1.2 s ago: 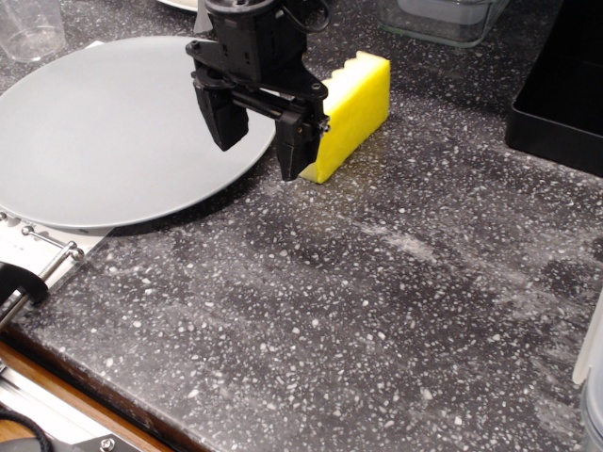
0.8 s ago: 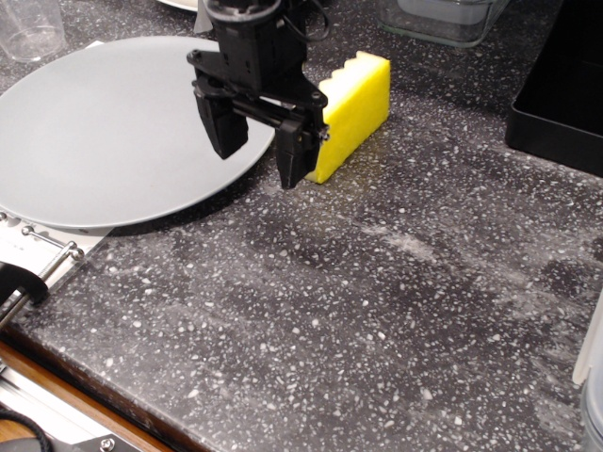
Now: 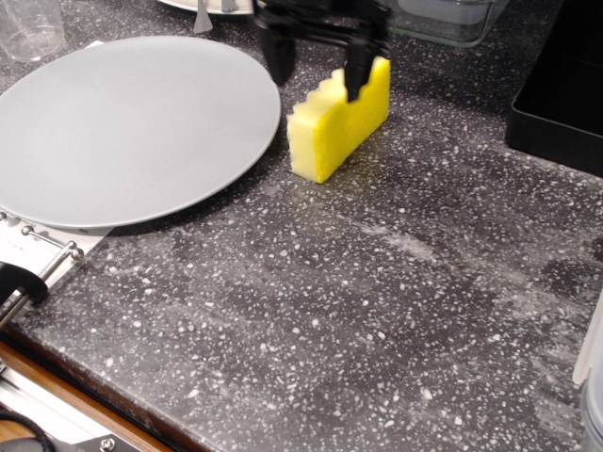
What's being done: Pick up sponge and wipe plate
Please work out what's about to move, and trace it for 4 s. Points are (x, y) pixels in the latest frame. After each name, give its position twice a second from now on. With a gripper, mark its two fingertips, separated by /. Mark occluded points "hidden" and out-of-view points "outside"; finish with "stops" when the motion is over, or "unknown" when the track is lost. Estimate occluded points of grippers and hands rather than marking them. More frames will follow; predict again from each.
yellow sponge: (339, 117) (341, 116) (342, 115) (325, 95) (252, 62) (207, 111) (184, 88) (146, 71) (106, 44)
black robot gripper: (280, 84)/(352, 100) (294, 93)/(348, 106) (308, 103)/(344, 112) (302, 86)/(323, 93) (224, 44)/(242, 51) (169, 101)/(187, 107) (145, 80)/(162, 86) (104, 64)/(120, 71) (71, 33)/(87, 39)

